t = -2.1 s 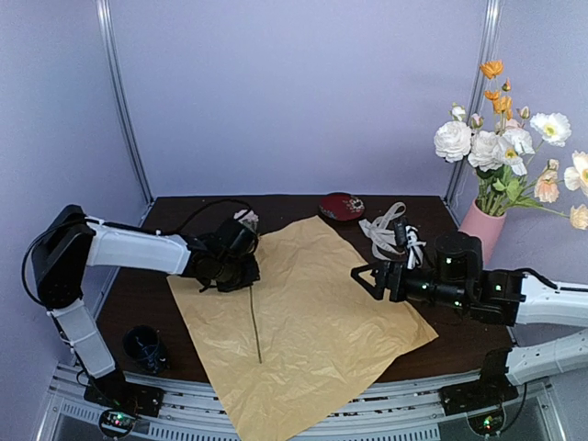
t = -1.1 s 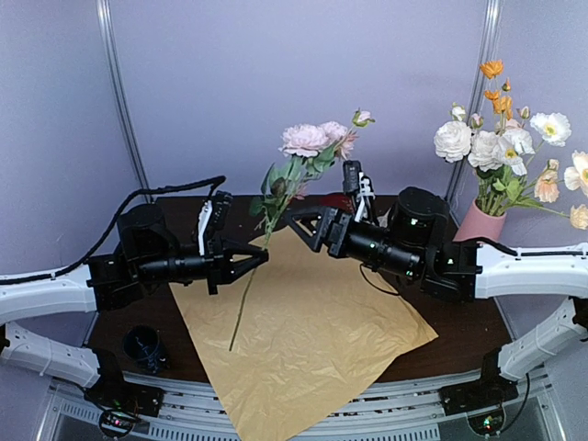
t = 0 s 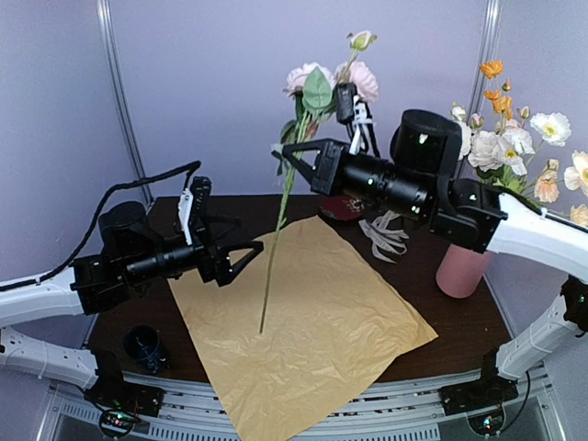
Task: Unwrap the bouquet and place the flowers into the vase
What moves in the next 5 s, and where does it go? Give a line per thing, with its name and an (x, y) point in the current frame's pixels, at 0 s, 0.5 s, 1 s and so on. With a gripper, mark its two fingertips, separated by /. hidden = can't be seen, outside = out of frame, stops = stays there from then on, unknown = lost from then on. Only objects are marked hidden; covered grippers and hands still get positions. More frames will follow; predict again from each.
long-stemmed pink flower: (304, 141) (413, 21) (421, 24) (402, 51) (280, 178) (270, 274) stops
robot's left gripper: (241, 222)/(262, 246) (228, 219)/(255, 235) (230, 223)/(257, 238) (235, 228)/(265, 243) (192, 224)/(224, 229) (197, 241)/(230, 246) (205, 248)/(239, 255) (238, 247)/(271, 256) (260, 246)/(292, 256) stops
robot's right gripper: (289, 148)/(290, 148) outside outside (406, 4)/(407, 4) (268, 193)/(270, 193) (256, 230)/(283, 231) (291, 258)/(327, 251) (402, 276)/(431, 289) (445, 272)/(466, 291) (468, 283)/(469, 283) (492, 280)/(492, 281)

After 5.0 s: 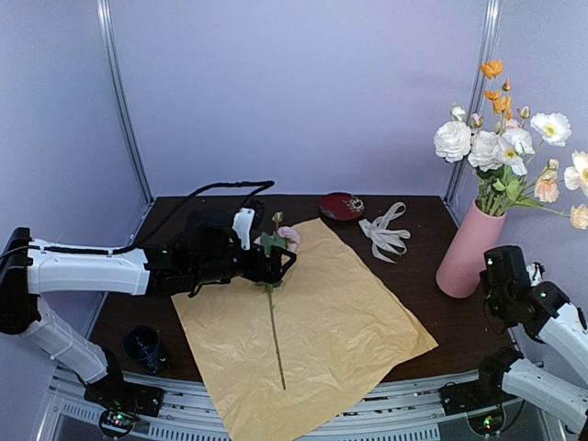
pink vase: (470, 249) (470, 249) (470, 249) (470, 249) (470, 249) (470, 249) (467, 248) (462, 248) (457, 247) (447, 245) (432, 243)
robot's left gripper: (263, 250)/(295, 258) (272, 249)/(304, 255) (299, 232)/(330, 237) (316, 230)/(345, 233) (345, 226)/(369, 233) (379, 239)/(393, 261) (400, 250)/(410, 281) (399, 252)/(409, 284) (394, 259)/(404, 291) (384, 257)/(393, 292) (365, 255)/(377, 291)
robot's right gripper: (494, 279)/(494, 280) (515, 274)/(515, 275) (512, 269)/(513, 284) (510, 257)/(508, 282) (503, 259)/(501, 284) (496, 262)/(495, 287) (494, 257)/(492, 282) (487, 254)/(486, 279) (480, 256)/(478, 280) (466, 254)/(465, 278) (447, 247)/(446, 270)

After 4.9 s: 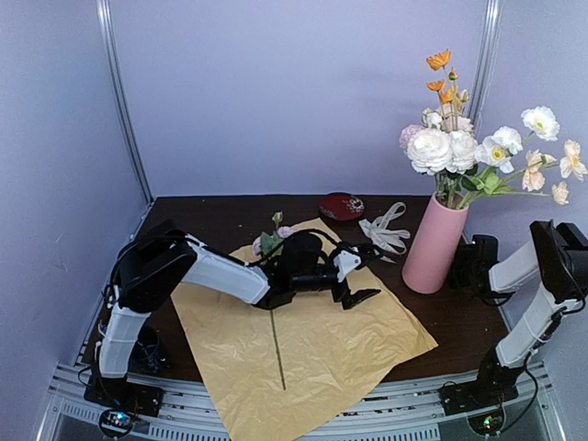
long-stemmed pink flower: (272, 274) (272, 274) (268, 275) (264, 275) (263, 276) (262, 276) (263, 263) (262, 219) (260, 202) (262, 198) (268, 183)
pink vase: (435, 243) (416, 243) (405, 242) (394, 242) stops
robot's left gripper: (368, 257)/(379, 293) (335, 243)/(357, 273) (277, 254)/(309, 274) (245, 270)/(280, 282) (238, 277)/(265, 280) (250, 288)/(264, 290) (255, 282)/(256, 282) (253, 254)/(254, 254) (242, 252)/(243, 253) (246, 259)/(246, 260) (246, 251)/(249, 266)
robot's right gripper: (450, 248)/(450, 271) (432, 242)/(431, 265) (417, 237)/(415, 260) (410, 236)/(408, 258) (437, 246)/(438, 270) (437, 253)/(443, 275) (434, 249)/(444, 267) (371, 288)/(382, 287) (284, 273)/(308, 264) (238, 232)/(261, 228) (241, 229)/(243, 229)

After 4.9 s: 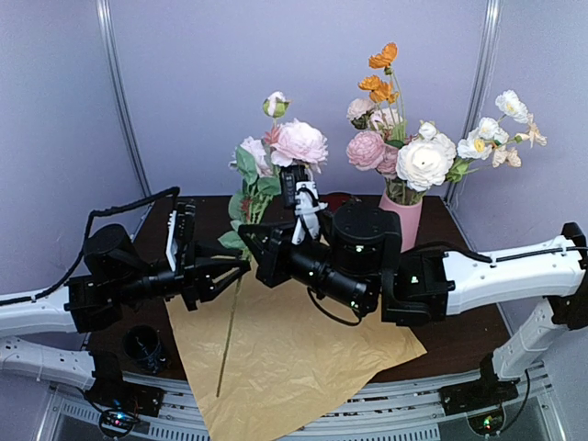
long-stemmed pink flower: (260, 198) (319, 84) hidden hidden hidden (492, 2) (498, 7) (463, 31) (446, 49) (447, 62) (413, 135)
robot's left gripper: (246, 255)/(249, 265) (226, 221)/(242, 247) (222, 224)/(242, 245) (228, 232)/(251, 252) (235, 237)/(259, 257) (241, 238)/(267, 258) (246, 236)/(272, 256) (250, 241)/(277, 261) (255, 248)/(281, 269) (257, 251)/(283, 272) (258, 252)/(284, 273)
robot's right gripper: (242, 230)/(243, 230) (300, 94)/(301, 94) outside outside outside outside outside (463, 16)/(465, 17) (438, 58)/(440, 58) (440, 75)/(442, 75) (428, 62)/(459, 71)

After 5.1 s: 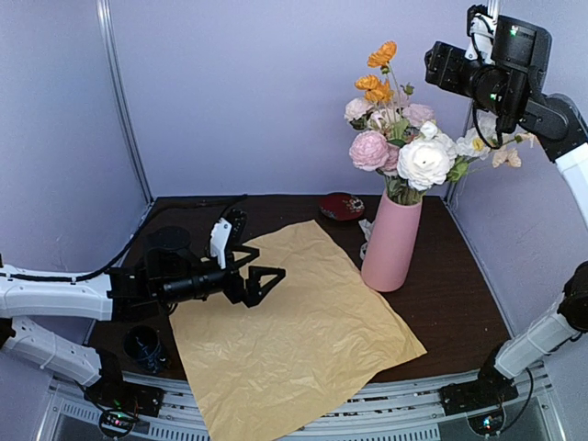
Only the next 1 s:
robot's left gripper: (259, 253)/(284, 273) (247, 246)/(277, 263) (216, 218)/(252, 228)
robot's right gripper: (428, 57)/(463, 68) (449, 53)/(482, 68) (515, 47)/(534, 67)

